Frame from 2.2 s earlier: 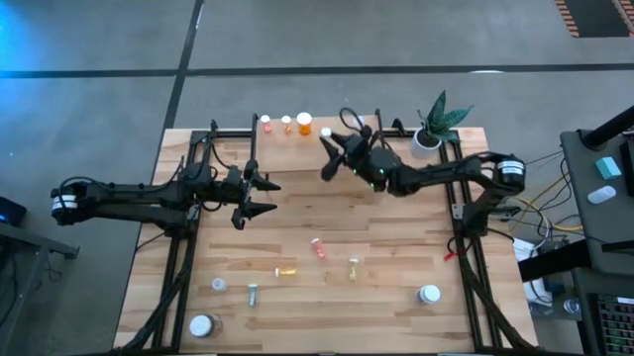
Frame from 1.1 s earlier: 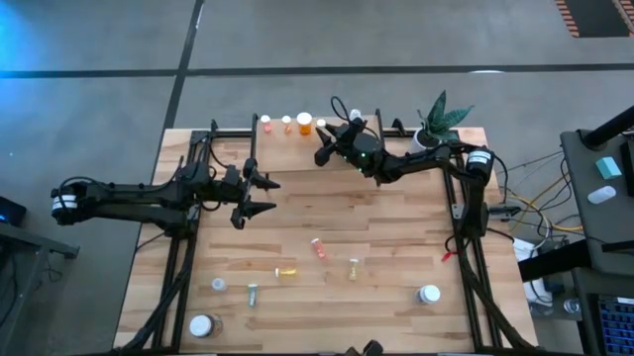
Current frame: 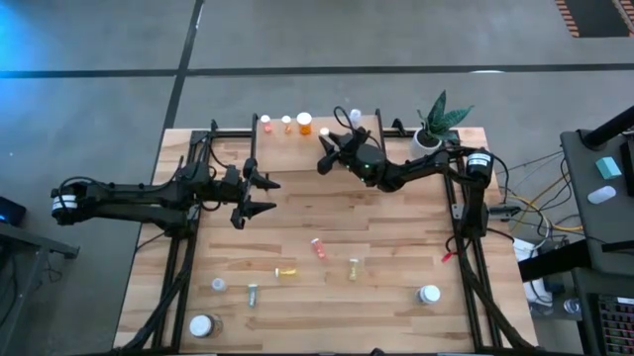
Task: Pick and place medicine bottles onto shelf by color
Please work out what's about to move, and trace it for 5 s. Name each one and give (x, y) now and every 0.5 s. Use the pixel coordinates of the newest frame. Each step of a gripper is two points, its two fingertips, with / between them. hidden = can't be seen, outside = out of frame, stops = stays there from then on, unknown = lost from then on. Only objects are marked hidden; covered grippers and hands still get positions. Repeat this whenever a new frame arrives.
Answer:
robot's right gripper: (321, 135)/(325, 132) (320, 137)/(327, 132) (320, 138)/(329, 132) (326, 139)/(335, 132) (329, 131)/(336, 122) (328, 129)/(332, 119) (322, 139)/(324, 129) (323, 137)/(326, 126) (325, 133)/(331, 125) (322, 141)/(329, 134) (325, 144)/(330, 138)

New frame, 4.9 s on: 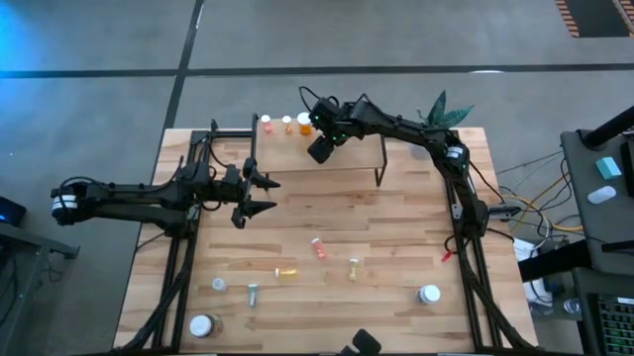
small yellow bottle with white cap: hidden hidden hidden (321, 139) (320, 149) (317, 159) (315, 166) stops
robot's left gripper: (281, 186)/(277, 203) (281, 186)/(277, 203) (281, 187)/(278, 204) (281, 187)/(277, 204) (290, 162)/(292, 178) (307, 154)/(307, 172) (309, 153)/(308, 169) (308, 157)/(307, 171) stops
robot's right gripper: (325, 144)/(331, 138) (329, 142)/(332, 138) (320, 143)/(324, 139) (321, 142)/(324, 138) (315, 155)/(318, 149) (312, 164)/(314, 158) (311, 171)/(312, 164) stops

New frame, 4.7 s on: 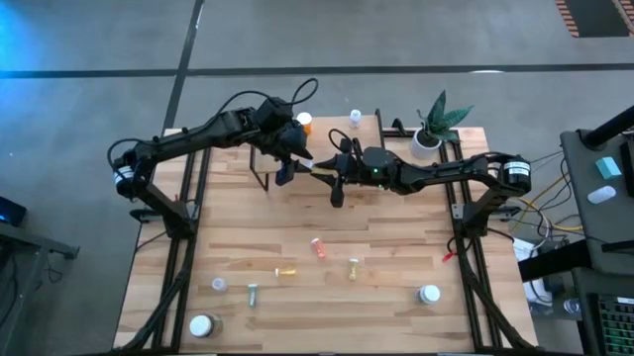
small yellow bottle with white cap: (314, 166) (313, 166) (313, 166) (310, 160) (311, 143) (313, 129) (313, 120) (301, 122) (282, 127) hidden hidden
robot's left gripper: (311, 159)/(310, 170) (311, 161)/(310, 168) (311, 161)/(310, 167) (309, 155)/(309, 161) (309, 136)/(310, 142) (311, 123)/(312, 130) (314, 117)/(315, 123) (297, 130)/(299, 136) (274, 137)/(276, 142) (260, 134)/(262, 139) (263, 135)/(266, 140)
robot's right gripper: (311, 173)/(312, 166) (311, 172)/(313, 166) (311, 173)/(313, 165) (319, 171)/(323, 156) (341, 160)/(348, 144) stops

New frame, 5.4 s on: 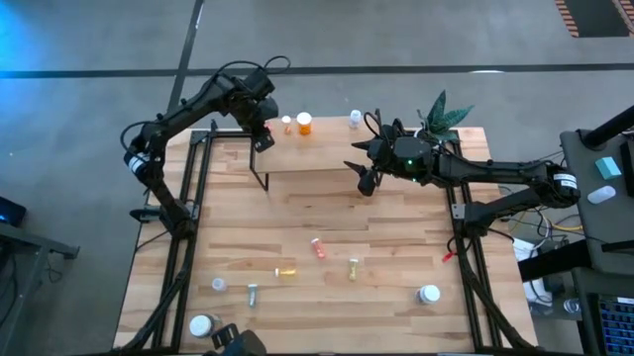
robot's left gripper: (263, 135)/(266, 140) (263, 132)/(267, 140) (260, 131)/(264, 139) (251, 123)/(255, 131) (253, 144)/(256, 158) (268, 179)/(269, 194) (292, 206)/(292, 222) (299, 228)/(298, 243) (283, 232)/(284, 247) stops
robot's right gripper: (345, 161)/(351, 145) (345, 161)/(351, 145) (345, 161)/(351, 145) (345, 161)/(352, 146) (344, 174)/(350, 159) (340, 216)/(342, 199) (348, 243)/(351, 227) (334, 259)/(337, 243) (323, 257)/(328, 242) (315, 259)/(321, 245) (318, 256)/(323, 245)

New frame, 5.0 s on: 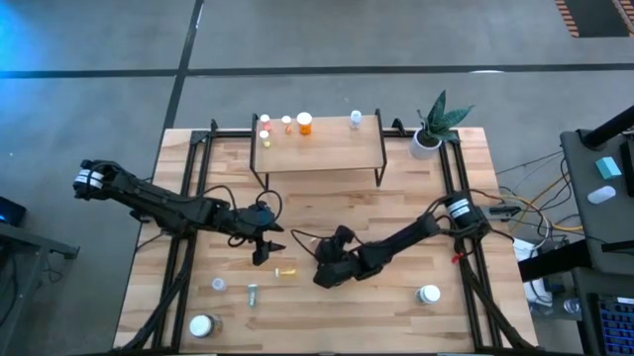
small pink bottle with white cap: (318, 248) (319, 248) (319, 247) (317, 244) (316, 245) (315, 245) (315, 245) (315, 245) (315, 245) (314, 245) (307, 235)
robot's left gripper: (283, 231)/(285, 247) (283, 231)/(285, 247) (288, 231)/(289, 246) (300, 228)/(299, 245) (309, 231)/(308, 248) (315, 238)/(312, 256) (315, 241)/(313, 253) (315, 242)/(314, 249) (314, 242)/(313, 248) (314, 242)/(313, 249) (305, 233)/(305, 240)

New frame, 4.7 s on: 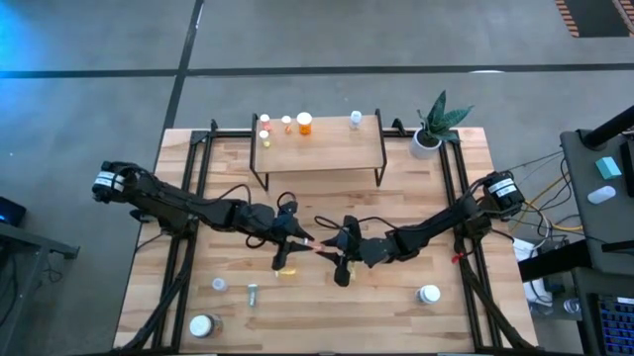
small pink bottle with white cap: (314, 244) (302, 229) (293, 186) hidden hidden hidden hidden hidden hidden hidden hidden
robot's left gripper: (313, 241)/(312, 248) (304, 224)/(303, 231) (292, 180)/(292, 187) (283, 153)/(284, 160) (269, 146)/(271, 152) (265, 147)/(267, 152) (265, 148)/(267, 153) (267, 149)/(269, 154) (266, 148)/(269, 155) (264, 147)/(268, 157) (262, 144)/(266, 155)
robot's right gripper: (317, 251)/(318, 244) (326, 245)/(329, 232) (333, 236)/(337, 223) stops

